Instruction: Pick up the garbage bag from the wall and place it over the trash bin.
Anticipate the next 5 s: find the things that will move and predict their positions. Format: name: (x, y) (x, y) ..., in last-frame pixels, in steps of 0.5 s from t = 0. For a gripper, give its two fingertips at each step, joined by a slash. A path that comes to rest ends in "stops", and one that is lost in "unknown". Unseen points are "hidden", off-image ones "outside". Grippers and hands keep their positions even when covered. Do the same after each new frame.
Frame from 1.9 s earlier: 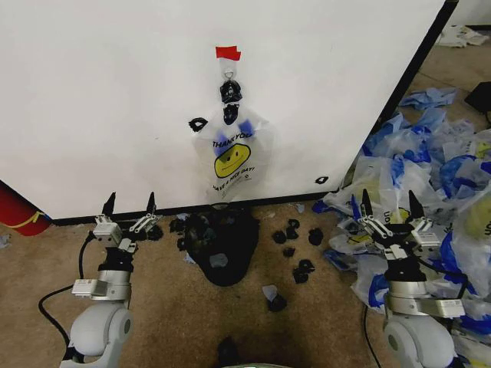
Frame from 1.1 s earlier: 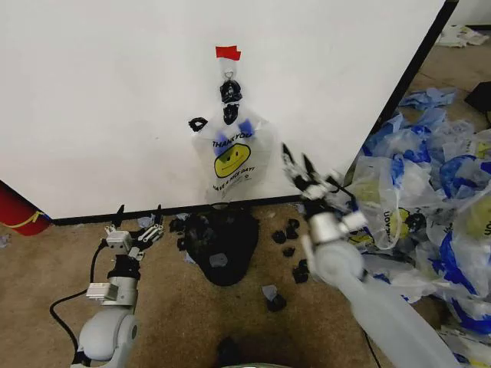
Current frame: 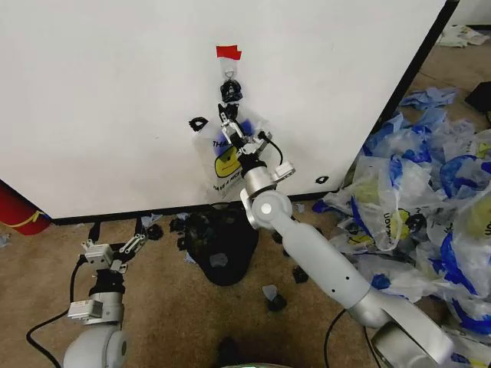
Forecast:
robot's left gripper: (101, 218)/(138, 214) (100, 221)/(138, 216) (104, 221)/(142, 216) (108, 222)/(145, 217) (111, 223)/(147, 218) (114, 223)/(150, 218) (120, 221)/(155, 216) (120, 221)/(155, 216) (118, 220)/(153, 214) (118, 217)/(153, 212) (122, 217)/(156, 212)
robot's right gripper: (236, 118)/(223, 105) (239, 121)/(228, 108) (236, 115)/(224, 101) (230, 111)/(221, 100) (230, 110)/(226, 106) (229, 111)/(229, 111) (237, 122)/(236, 121) (232, 132)/(232, 132) (235, 140)/(235, 140) (238, 153)/(238, 153) (247, 168)/(247, 168)

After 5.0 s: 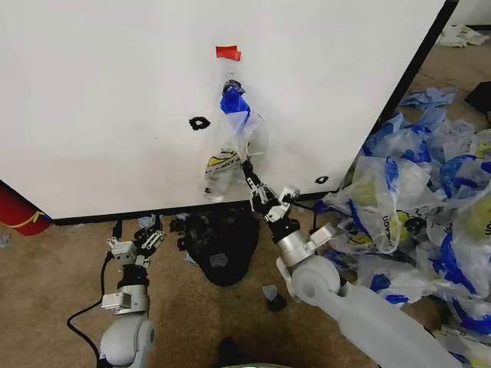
translucent smiley-face plastic bag with blue handles: (236, 143) (237, 146) (239, 146) (239, 149) (240, 151) (241, 154) (243, 156) (246, 158) stops
robot's right gripper: (247, 168)/(247, 168) (255, 184)/(255, 184) (259, 191)/(258, 191) (266, 201)/(266, 201) (269, 203)/(269, 203) (273, 212)/(273, 212) (279, 224)/(279, 224) (286, 233)/(286, 233) (289, 240)/(289, 240) (291, 247)/(291, 248) (290, 240)/(290, 240)

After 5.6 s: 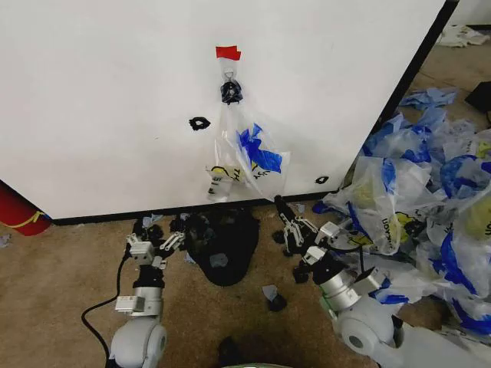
robot's left gripper: (144, 213)/(178, 212) (169, 184)/(203, 186) (179, 185)/(211, 186) (180, 189)/(212, 190) (202, 187)/(232, 189) (239, 188)/(268, 192) (242, 170)/(270, 173) (249, 156)/(277, 159) (253, 157)/(280, 160) (247, 160)/(275, 164) (242, 161)/(269, 166)
robot's right gripper: (279, 201)/(279, 201) (268, 201)/(268, 201) (266, 201)/(266, 201) (268, 203)/(268, 203) (265, 203)/(265, 203) (258, 206)/(258, 206) (262, 207)/(262, 207) (265, 205)/(265, 205) (271, 204)/(270, 204) stops

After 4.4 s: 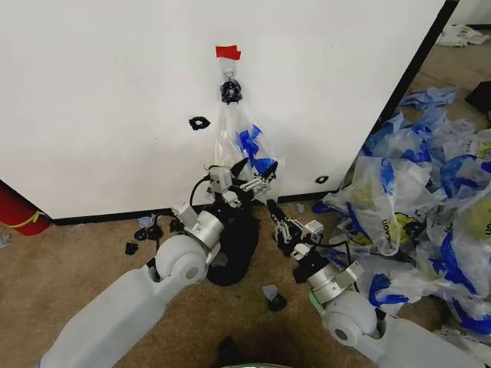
robot's left gripper: (248, 159)/(275, 163) (242, 162)/(269, 166) (245, 166)/(273, 171) (244, 168)/(272, 173) (245, 172)/(272, 178) (241, 168)/(269, 176) (229, 165)/(257, 174) (228, 168)/(255, 176) (230, 168)/(258, 176) (234, 169)/(253, 175) (240, 172)/(245, 173)

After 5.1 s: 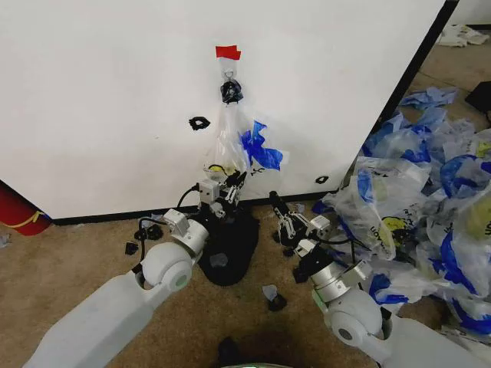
robot's right gripper: (274, 196)/(273, 196) (279, 194)/(278, 194) (282, 193)/(282, 193) (298, 188)/(283, 196) (322, 159)/(293, 182) (322, 137)/(295, 164) (289, 131)/(268, 158) (272, 142)/(259, 161) (269, 149)/(262, 159) (268, 154)/(268, 155) (285, 134)/(285, 134)

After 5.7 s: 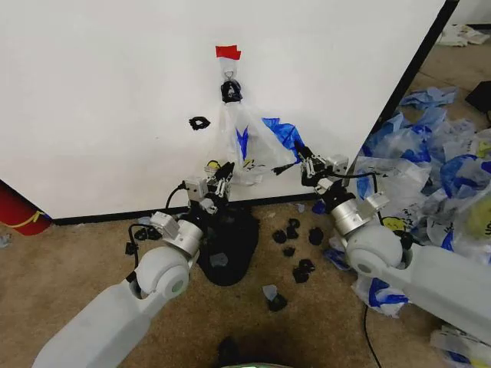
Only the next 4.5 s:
robot's left gripper: (229, 164)/(232, 164) (216, 158)/(220, 158) (248, 151)/(259, 151) (245, 157)/(269, 155) (237, 158)/(262, 157) (234, 158)/(260, 157) (234, 161)/(260, 161) (240, 155)/(266, 152) (261, 160)/(277, 140) (255, 166)/(271, 146)
robot's right gripper: (298, 141)/(298, 141) (299, 143)/(299, 143) (292, 144)/(292, 144) (286, 142)/(286, 142) (290, 130)/(290, 130) (298, 135)/(298, 135) (306, 149)/(306, 149) (307, 151)/(307, 151) (304, 146)/(304, 146) (307, 141)/(307, 141)

